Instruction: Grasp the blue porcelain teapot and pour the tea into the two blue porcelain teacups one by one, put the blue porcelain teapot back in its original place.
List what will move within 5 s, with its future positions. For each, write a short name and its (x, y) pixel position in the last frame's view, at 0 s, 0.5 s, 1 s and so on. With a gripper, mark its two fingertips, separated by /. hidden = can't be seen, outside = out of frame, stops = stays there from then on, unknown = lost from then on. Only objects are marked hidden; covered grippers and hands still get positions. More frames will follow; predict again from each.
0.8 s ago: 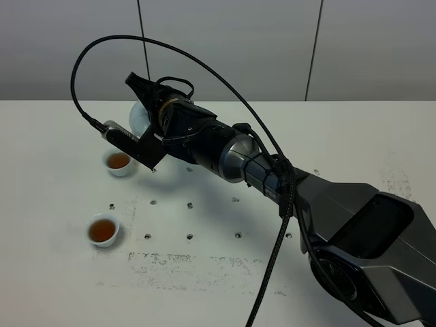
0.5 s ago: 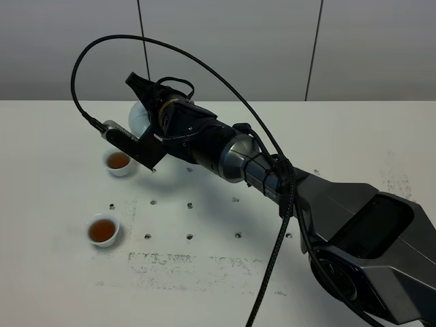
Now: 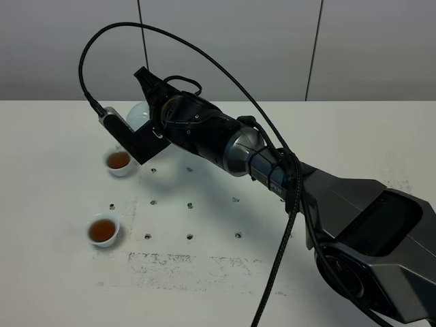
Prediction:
pale blue porcelain teapot: (145, 122) (145, 122) (150, 129) (154, 137) (159, 151) (167, 155) (169, 153) (176, 141) (225, 183) (276, 177) (287, 181)
black robot gripper: (161, 123)/(166, 116) (166, 130)/(170, 124) (168, 142)/(174, 137) (171, 155)/(177, 150) (175, 169)/(181, 164) (183, 173)/(189, 168) (185, 171)/(191, 166) (191, 160)/(197, 155) (241, 202)/(247, 197) (291, 196)/(297, 191) (302, 200)/(309, 196)

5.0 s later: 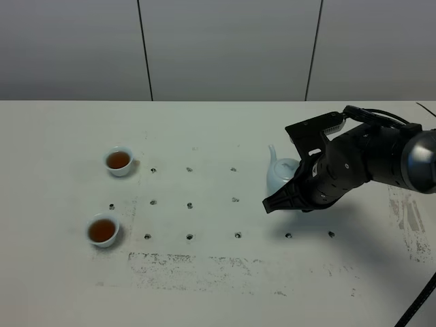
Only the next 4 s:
black robot gripper: (302, 200)/(309, 196) (301, 203)/(307, 198) (302, 202)/(309, 197) (299, 206)/(319, 198) (326, 190)/(354, 184) outside outside outside outside

